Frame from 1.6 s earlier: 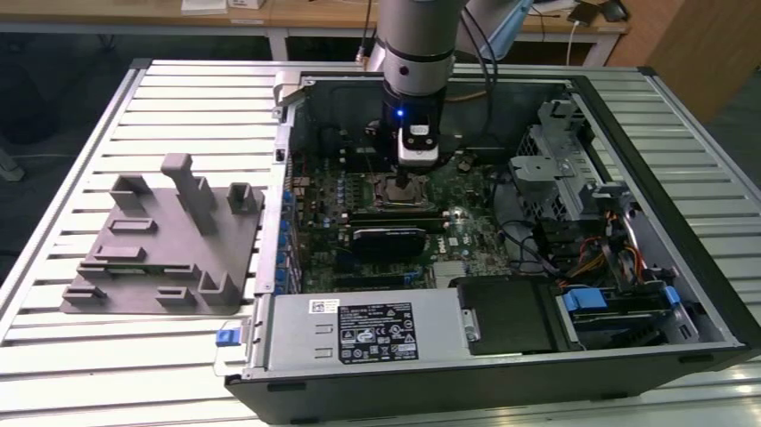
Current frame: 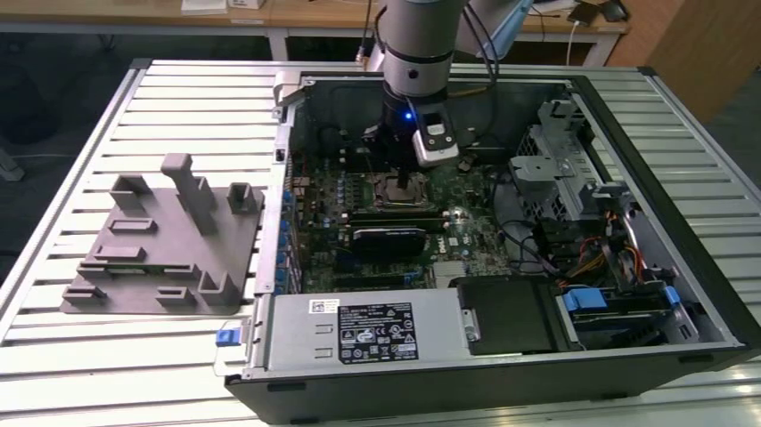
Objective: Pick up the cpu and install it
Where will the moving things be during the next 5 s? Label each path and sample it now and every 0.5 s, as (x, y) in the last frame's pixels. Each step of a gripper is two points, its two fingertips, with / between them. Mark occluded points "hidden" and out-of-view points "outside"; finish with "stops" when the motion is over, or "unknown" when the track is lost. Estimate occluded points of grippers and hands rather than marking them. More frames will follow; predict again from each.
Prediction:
gripper: (403, 188)/(402, 188) (403, 188)/(402, 188) (402, 186)/(402, 186) (402, 186)/(402, 186) (400, 187)/(399, 187) (396, 187)/(395, 187) (394, 189)/(393, 189) (391, 190)/(391, 190) stops

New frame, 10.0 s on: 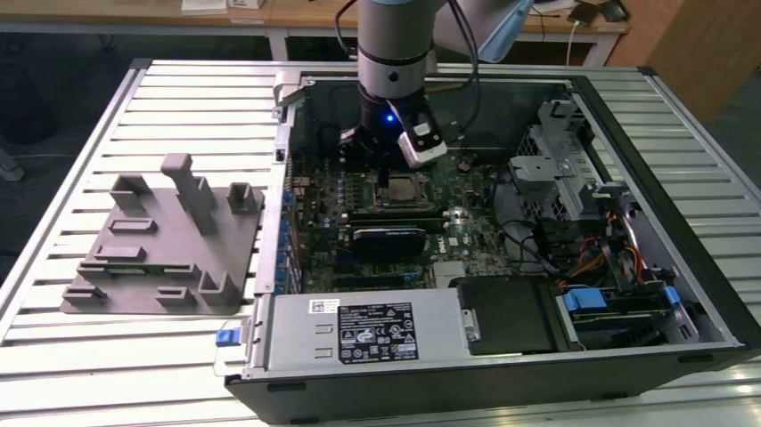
gripper: (383, 187)/(383, 187) (383, 186)/(383, 186) (384, 186)/(383, 186) (386, 186)/(386, 186) (390, 186)/(390, 186) (395, 186)/(395, 186) (401, 186)/(400, 186) stops

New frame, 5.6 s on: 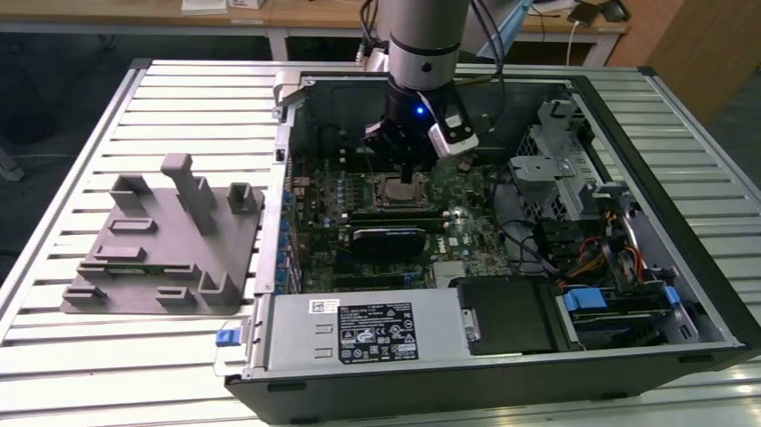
gripper: (405, 183)/(405, 183) (406, 181)/(405, 181) (406, 178)/(406, 178) (406, 177)/(406, 177) (402, 177)/(402, 177) (395, 177)/(394, 177) (395, 177)/(394, 177) (395, 173)/(395, 173) (395, 171)/(395, 171) (389, 171)/(389, 171) (386, 171)/(385, 171)

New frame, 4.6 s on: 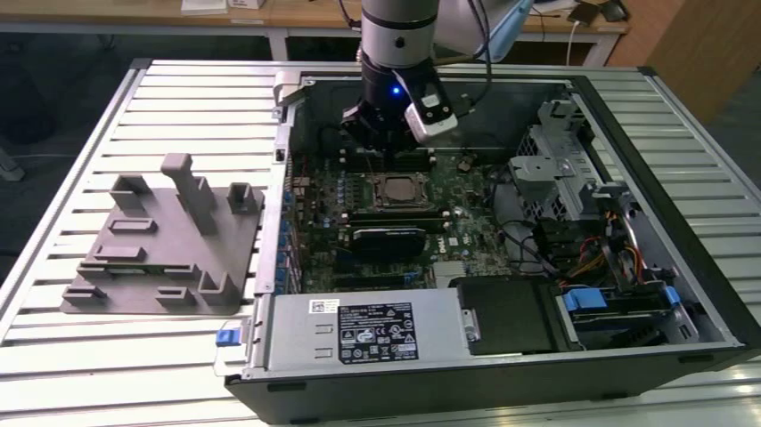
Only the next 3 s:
gripper: (388, 171)/(388, 171) (386, 171)/(385, 171) (386, 169)/(386, 169) (381, 169)/(380, 169) (374, 169)/(373, 169) (367, 169)/(367, 169) (361, 162)/(360, 162)

